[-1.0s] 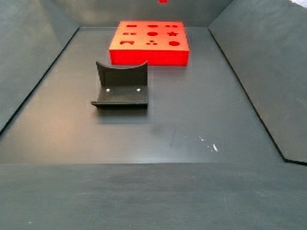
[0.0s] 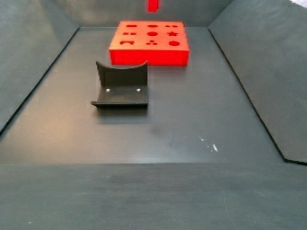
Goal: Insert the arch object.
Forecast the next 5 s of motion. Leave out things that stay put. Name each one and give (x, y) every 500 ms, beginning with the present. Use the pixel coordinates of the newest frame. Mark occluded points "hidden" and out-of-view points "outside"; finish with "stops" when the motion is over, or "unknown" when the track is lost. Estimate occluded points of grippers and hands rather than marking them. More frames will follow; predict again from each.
red arch peg: (153, 6) (149, 5) (144, 6) (136, 9) (131, 11) (127, 14) (123, 16) (122, 17) (121, 19) (125, 22) (127, 23)

